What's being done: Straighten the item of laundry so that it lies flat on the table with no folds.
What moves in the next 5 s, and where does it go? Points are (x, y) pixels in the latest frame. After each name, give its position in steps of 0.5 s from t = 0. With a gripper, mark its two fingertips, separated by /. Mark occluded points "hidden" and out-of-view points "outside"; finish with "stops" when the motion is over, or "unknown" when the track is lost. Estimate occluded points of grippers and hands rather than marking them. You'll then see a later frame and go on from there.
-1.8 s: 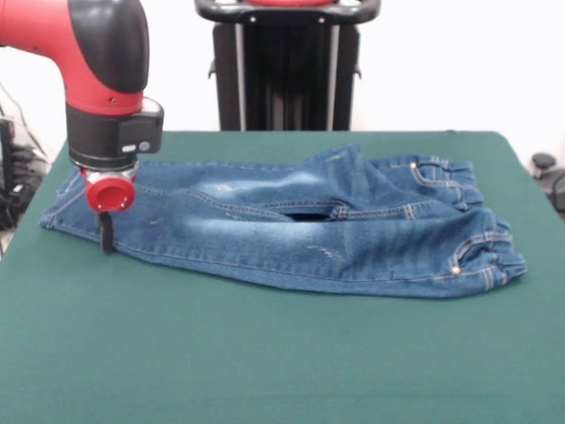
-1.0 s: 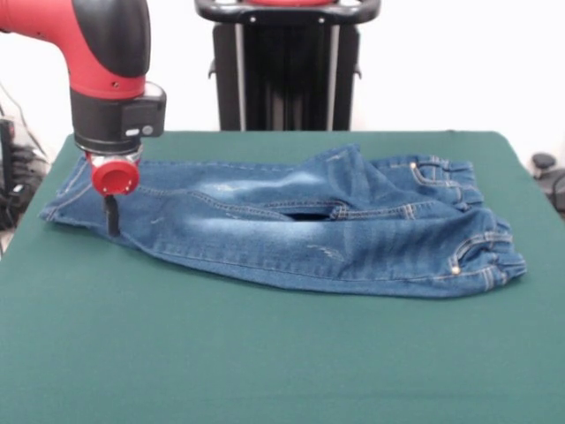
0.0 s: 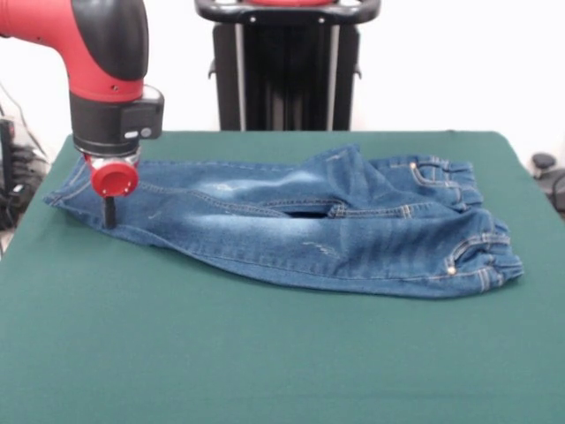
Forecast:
gripper: (108, 226)/(108, 226) (102, 230)/(102, 230) (85, 246)/(85, 246) (62, 259)/(62, 259) (43, 258)/(43, 258) outside (7, 183)/(12, 167) (75, 193)/(75, 178) (106, 194)/(104, 179) (122, 202)/(119, 187) (148, 213)/(143, 197)

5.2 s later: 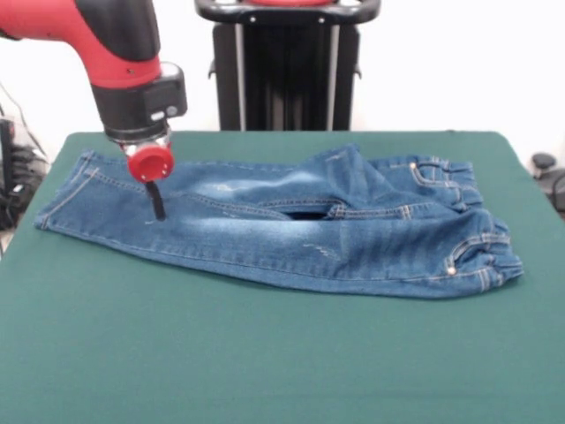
blue denim jeans: (290, 223) (290, 223) (289, 221) (287, 221) (285, 221) (284, 221) (279, 222) (239, 223) (181, 220) (159, 224) (154, 232)
gripper: (158, 217)/(152, 202) (167, 225)/(158, 209) (158, 218)/(158, 218) (155, 218)/(155, 218) (154, 219)/(154, 219) (153, 219)/(153, 219) (145, 221)/(145, 221) (98, 225)/(98, 225) (28, 181)/(28, 181) (3, 190)/(3, 190) (5, 230)/outside

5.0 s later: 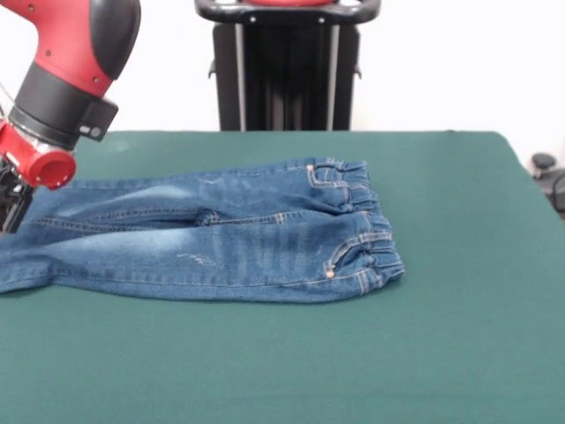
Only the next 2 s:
gripper: (5, 231)/outside outside (21, 197)/(19, 181) (78, 198)/(77, 183) (131, 204)/(128, 189)

